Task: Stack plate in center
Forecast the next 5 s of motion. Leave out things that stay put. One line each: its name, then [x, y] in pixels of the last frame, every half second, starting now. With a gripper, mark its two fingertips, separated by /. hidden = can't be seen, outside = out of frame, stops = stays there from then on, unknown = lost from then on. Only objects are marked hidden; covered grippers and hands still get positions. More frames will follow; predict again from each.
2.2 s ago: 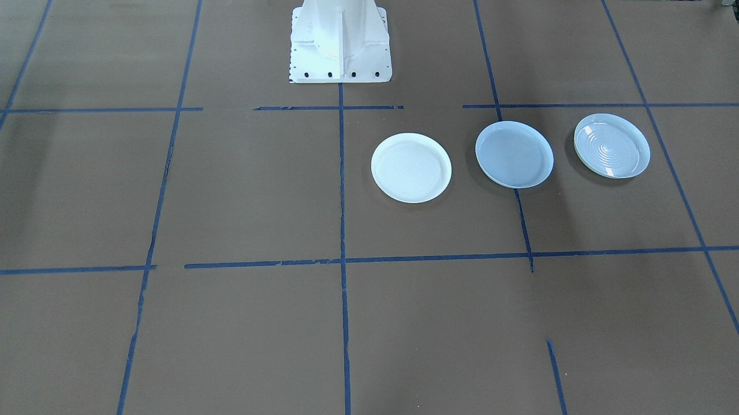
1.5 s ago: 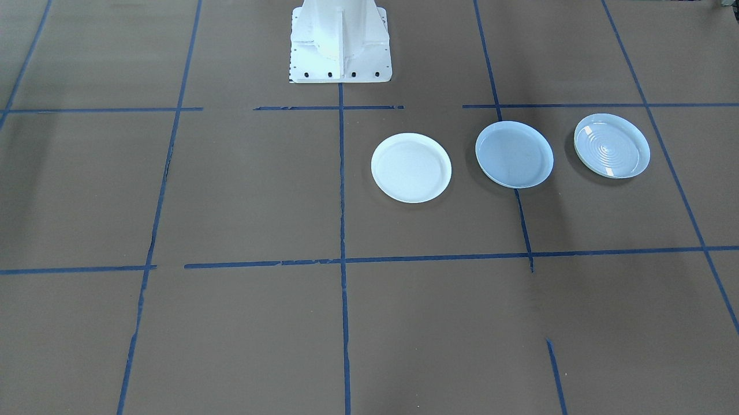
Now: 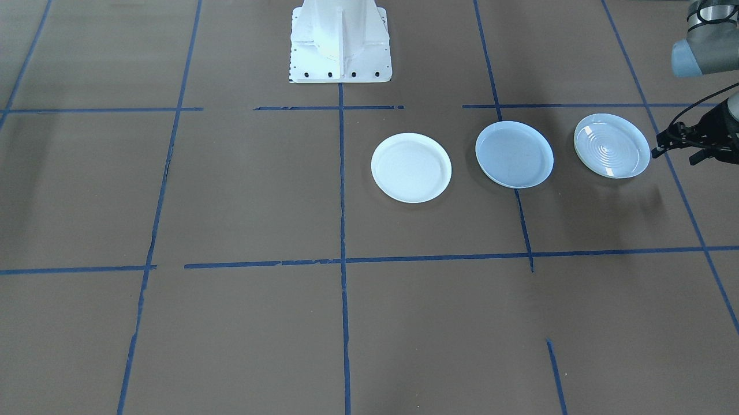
light blue plate: [612, 145] [612, 145] [612, 145] [611, 144] [609, 142] [616, 143] [593, 145] [551, 149] [528, 150] [523, 151] [519, 152]
black gripper: [652, 152]/[656, 157] [644, 153]/[647, 157] [636, 154]/[638, 158] [638, 150]/[639, 153] [642, 145]/[643, 148] [650, 143]/[652, 147] [627, 143]/[629, 148] [585, 143]/[587, 148] [560, 142]/[563, 147] [547, 139]/[550, 144] [533, 136]/[537, 142]

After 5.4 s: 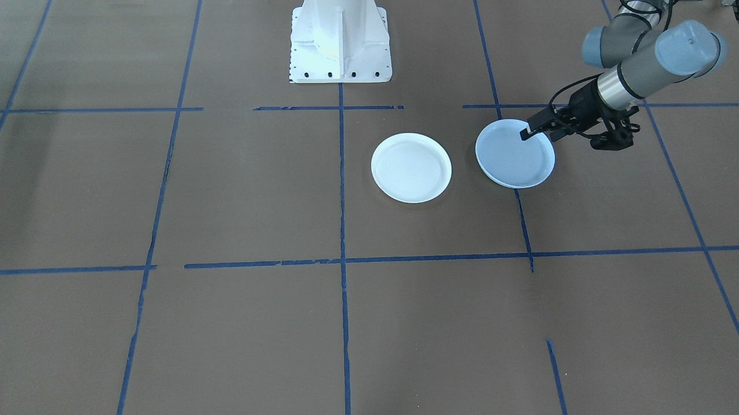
white plate: [411, 167] [411, 167] [411, 167] [411, 167] [421, 152] [432, 138] [443, 124] [483, 124] [517, 125] [525, 138] [530, 148]
black gripper: [522, 134]/[527, 139] [472, 139]/[476, 144] [427, 144]/[430, 149] [423, 148]/[427, 153] [442, 136]/[445, 141] [460, 124]/[463, 129] [480, 113]/[482, 118] [520, 116]/[522, 120] [554, 121]/[557, 124] [561, 132]/[563, 136] [565, 142]/[568, 146]

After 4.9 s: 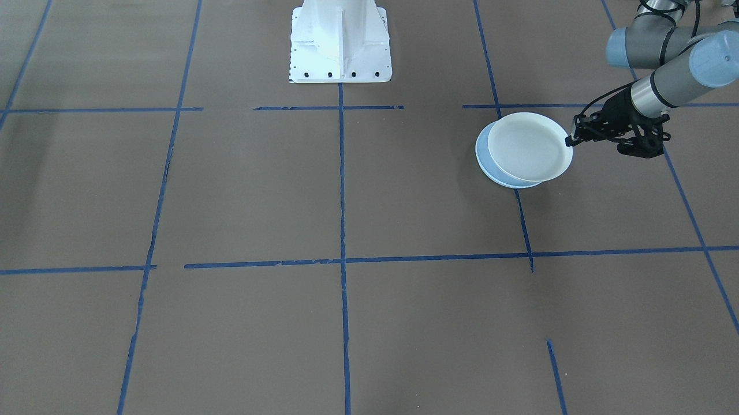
white plate: [530, 146] [529, 152] [527, 150] [526, 147] [523, 146] [518, 150] stops

